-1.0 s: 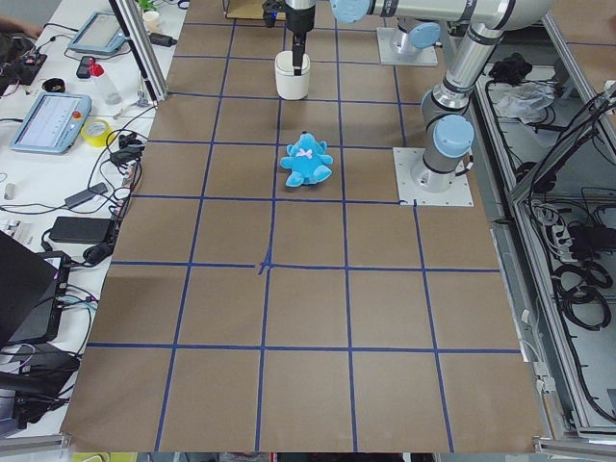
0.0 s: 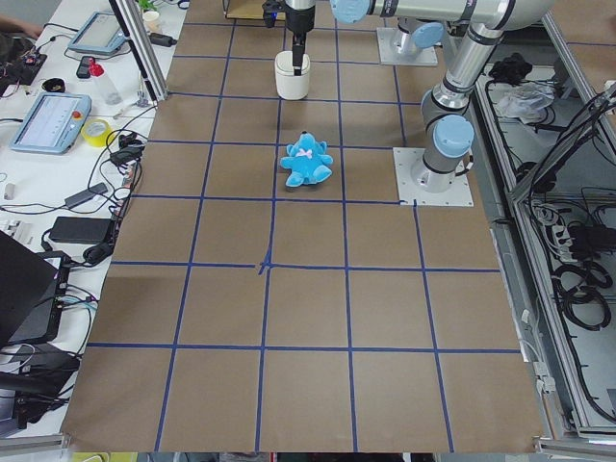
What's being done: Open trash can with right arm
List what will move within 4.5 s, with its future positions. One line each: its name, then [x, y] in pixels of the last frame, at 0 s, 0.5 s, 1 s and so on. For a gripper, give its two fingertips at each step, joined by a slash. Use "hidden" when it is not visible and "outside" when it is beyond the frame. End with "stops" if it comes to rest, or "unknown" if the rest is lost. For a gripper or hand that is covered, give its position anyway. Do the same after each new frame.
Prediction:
right gripper: [299, 44]/[299, 44] [299, 50]/[299, 50] [299, 56]/[299, 56] [299, 57]/[299, 57] [299, 55]/[299, 55] [299, 51]/[299, 51] [299, 48]/[299, 48] [299, 44]/[299, 44] [299, 41]/[299, 41] [299, 38]/[299, 38]

